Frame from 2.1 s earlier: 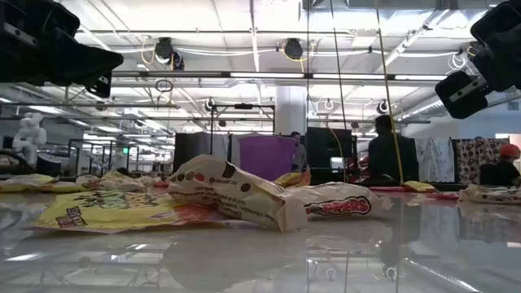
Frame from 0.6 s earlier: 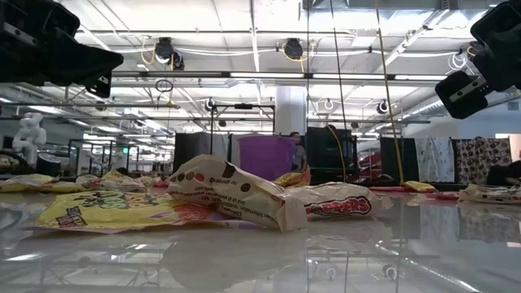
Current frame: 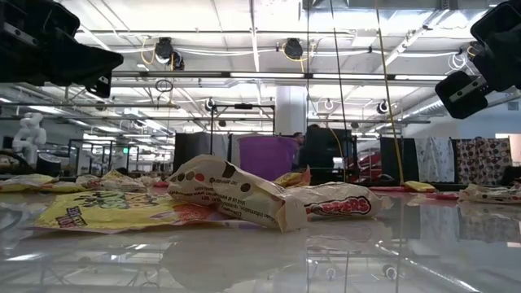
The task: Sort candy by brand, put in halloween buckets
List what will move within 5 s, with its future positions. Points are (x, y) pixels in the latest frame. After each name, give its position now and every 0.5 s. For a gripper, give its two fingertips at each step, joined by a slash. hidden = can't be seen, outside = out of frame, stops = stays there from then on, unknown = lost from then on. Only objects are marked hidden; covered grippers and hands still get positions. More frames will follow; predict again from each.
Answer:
robot's right gripper: (495, 41)/(494, 42) (495, 41)/(494, 42) (495, 41)/(495, 42) (495, 41)/(494, 42) (495, 41)/(494, 42) (495, 41)/(494, 42) (495, 41)/(495, 42) (495, 41)/(494, 42) (409, 84)/(408, 84) (404, 85)/(404, 85) (423, 59)/(423, 59)

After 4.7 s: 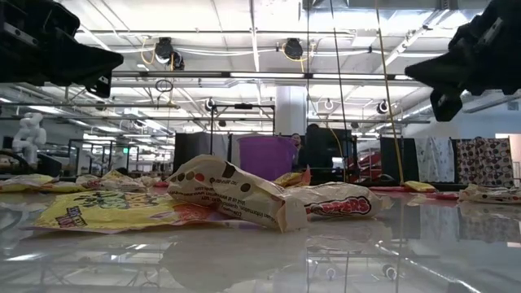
red rectangular candy packet: hidden hidden hidden hidden hidden hidden hidden (245, 169) (257, 143) (267, 119) (261, 127)
robot's left gripper: (122, 61)/(121, 61) (129, 57)/(129, 56) (133, 43)/(133, 42) (169, 41)/(169, 39) (225, 93)/(225, 93) (241, 154)/(241, 154) (239, 189)/(233, 196) (232, 195)/(232, 195) (262, 100)/(262, 100) stops
robot's right gripper: (407, 70)/(406, 71) (410, 49)/(410, 49) (369, 30)/(369, 31) (350, 34)/(350, 34) (333, 60)/(333, 60) (353, 55)/(347, 55) (360, 77)/(350, 74) (357, 75)/(347, 72) (350, 65)/(343, 64) stops

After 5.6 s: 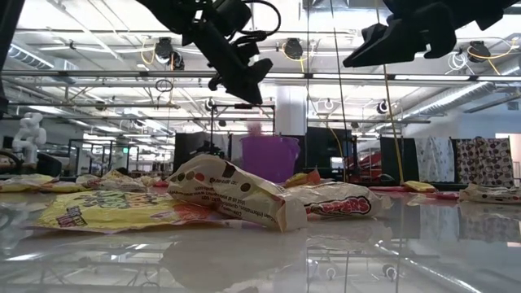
robot's left gripper: (257, 102)/(261, 101) (215, 100)/(221, 100) (188, 135)/(193, 135) (181, 144)/(186, 147) (169, 175)/(173, 179) (163, 177)/(167, 181) (164, 185)/(168, 188) (168, 184)/(168, 184) (182, 161)/(182, 161) (180, 162)/(183, 166) (169, 181)/(170, 186)
robot's right gripper: (350, 64)/(343, 64) (351, 68)/(344, 68) (331, 68)/(332, 76) (329, 61)/(330, 72) (332, 69)/(333, 77) (338, 77)/(337, 84) (339, 78)/(337, 84) (339, 79)/(337, 84) (337, 77)/(338, 85) (335, 73)/(339, 87) (337, 67)/(342, 84)

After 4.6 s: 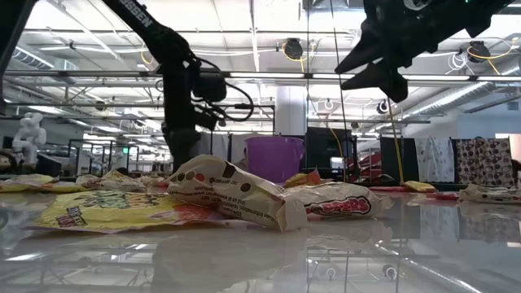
small red candy packet: (167, 185) (167, 185) (168, 184) (172, 170) (221, 132) (269, 94) (276, 120) (278, 121) hidden hidden hidden
robot's left gripper: (178, 165)/(181, 169) (169, 183)/(170, 188) (164, 191)/(164, 191) (176, 164)/(176, 164) (230, 96)/(230, 96) (269, 95)/(269, 95) (277, 118)/(277, 118) (276, 121)/(278, 120) (271, 121)/(276, 118) (317, 78)/(319, 69) (383, 92)/(390, 85)
robot's right gripper: (335, 72)/(340, 87) (337, 67)/(342, 83) (339, 66)/(343, 81) (339, 67)/(344, 83) (338, 70)/(344, 86) (327, 71)/(333, 87) (323, 52)/(328, 68) (342, 9)/(344, 28) (357, 14)/(358, 33) (384, 48)/(386, 66) (402, 12)/(399, 33)

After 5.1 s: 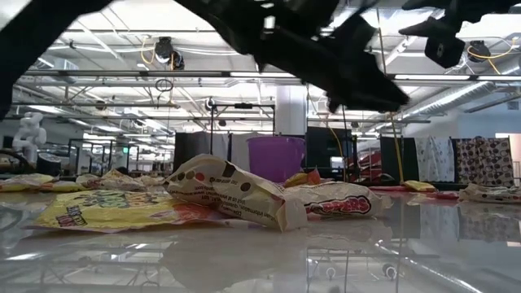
flat red candy packet: (443, 196) (443, 196) (443, 196) (417, 181) (351, 144) (285, 108) (271, 112) (269, 125) (269, 138) hidden hidden
robot's left gripper: (402, 103)/(410, 97) (439, 153)/(450, 151) (422, 203)/(432, 204) (428, 207)/(428, 207) (370, 130)/(370, 130) (273, 79)/(273, 80) (265, 105)/(265, 105) (263, 109)/(264, 109) (268, 108)/(269, 108) (274, 104)/(277, 105) (351, 93)/(356, 90)
robot's right gripper: (402, 10)/(399, 32) (410, 26)/(407, 47) (411, 27)/(406, 46) (435, 25)/(424, 45) (446, 15)/(433, 35) outside outside/(385, 13) outside/(380, 13) outside (390, 5)/(389, 24) (410, 49)/(412, 63)

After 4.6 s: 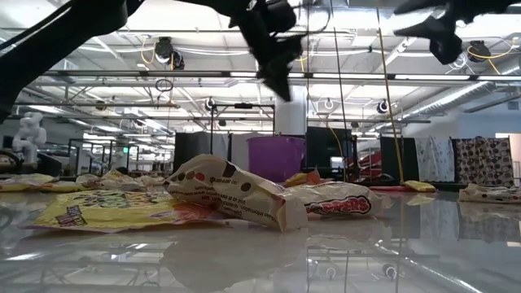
robot's left gripper: (288, 99)/(291, 99) (361, 106)/(367, 102) (377, 147)/(385, 143) (387, 160)/(397, 159) (388, 175)/(399, 178) (388, 182)/(398, 185) (384, 165)/(391, 163) (382, 160)/(387, 159) (366, 164)/(371, 161) (373, 161)/(378, 158) (339, 154)/(342, 153)
robot's right gripper: (395, 17)/(395, 35) (411, 48)/(413, 63) (412, 45)/(413, 59) (411, 43)/(412, 58) (407, 44)/(410, 59) (405, 45)/(408, 59) (404, 46)/(407, 60) (403, 44)/(406, 57) (403, 46)/(407, 59) (404, 48)/(407, 61) (405, 51)/(409, 64)

